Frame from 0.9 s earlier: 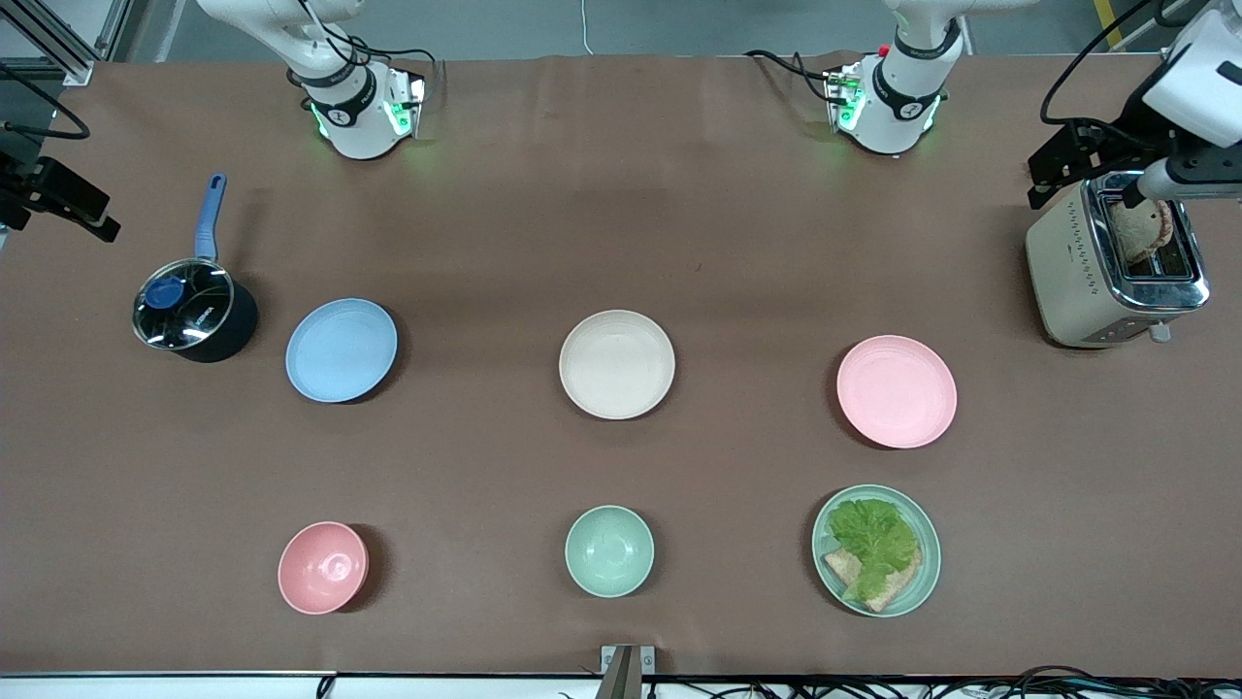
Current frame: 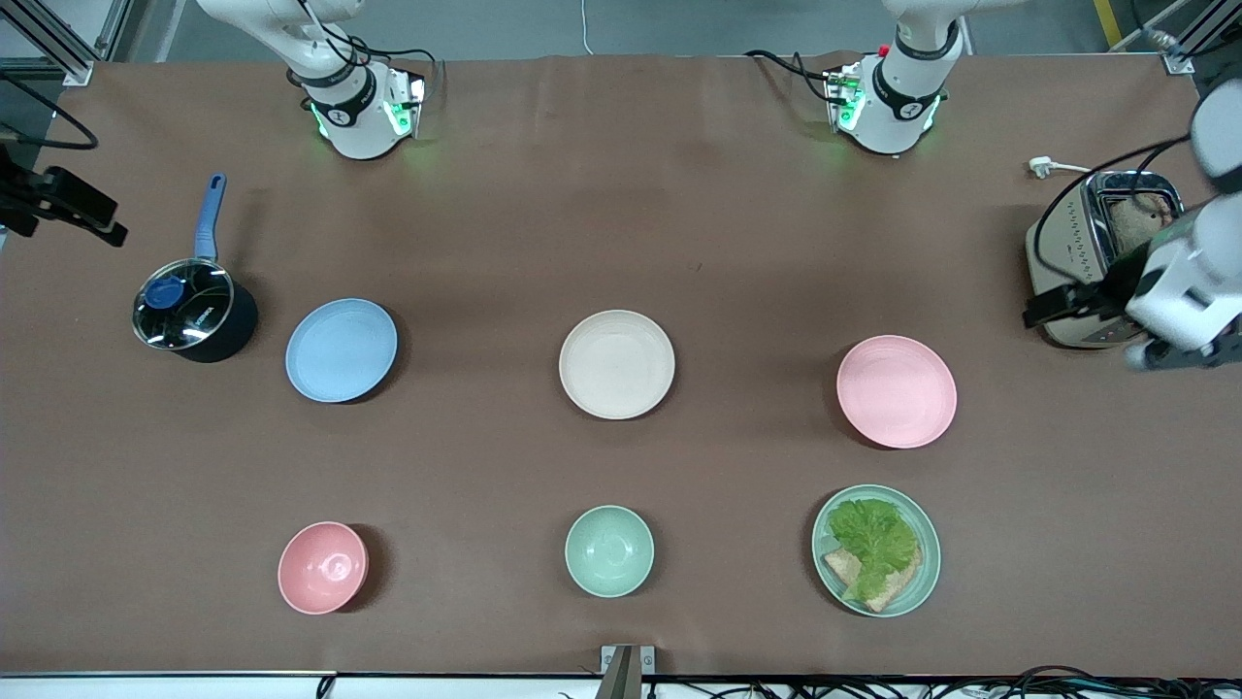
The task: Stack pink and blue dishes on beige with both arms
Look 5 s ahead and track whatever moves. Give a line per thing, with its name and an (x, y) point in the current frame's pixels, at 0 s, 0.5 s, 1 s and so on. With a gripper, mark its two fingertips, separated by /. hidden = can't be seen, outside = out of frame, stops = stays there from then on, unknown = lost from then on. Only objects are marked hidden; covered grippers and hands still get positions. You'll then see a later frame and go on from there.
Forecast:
blue plate: (342, 349) (342, 349) (342, 349) (342, 349) (342, 349) (344, 349) (347, 349) (374, 357) (405, 366) (480, 367) (570, 356)
pink plate: (897, 390) (897, 390) (897, 390) (888, 389) (872, 387) (791, 371) (683, 349) (648, 349) (626, 352) (617, 356) (617, 357)
robot's left gripper: (1029, 319)/(1096, 312) (973, 372)/(1027, 371) (942, 395)/(976, 399) (939, 398)/(948, 400) (937, 406)/(940, 407) (838, 371)/(841, 371) (732, 349)/(735, 349) (695, 343)/(697, 344) (671, 353)/(673, 353) (664, 360)/(679, 362) (764, 387)/(822, 385)
robot's right gripper: (38, 230)/(119, 239) (143, 331)/(210, 327) (215, 386)/(269, 376) (254, 389)/(299, 374) (276, 383)/(316, 369) (295, 368)/(318, 359) (298, 363)/(302, 361) (259, 361)/(262, 360) (323, 364)/(326, 364) (429, 365)/(433, 365) (518, 351)/(521, 351)

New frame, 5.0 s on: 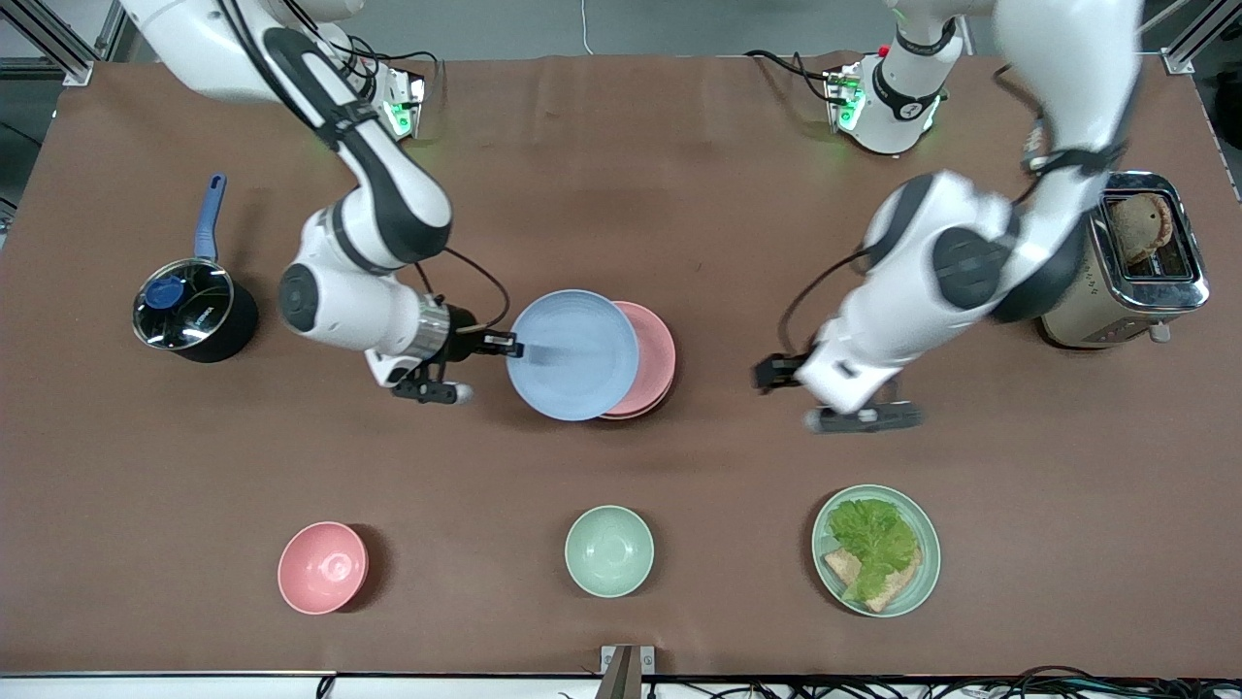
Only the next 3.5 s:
blue plate: (572, 355) (601, 349) (613, 349) stops
robot's left gripper: (768, 387)/(827, 384) (943, 345)/(1022, 332) (1010, 260)/(1100, 255) (1033, 230)/(1122, 228) (1031, 230)/(1119, 229) (1031, 230)/(1120, 229) (1031, 233)/(1119, 232) (1049, 221)/(1136, 217)
robot's right gripper: (519, 351)/(522, 351) (553, 342)/(556, 342) (561, 345)/(564, 345) (554, 347)/(573, 348) (519, 351)/(564, 348) (372, 315)/(424, 316) (150, 286)/(212, 300) (18, 213)/(96, 224)

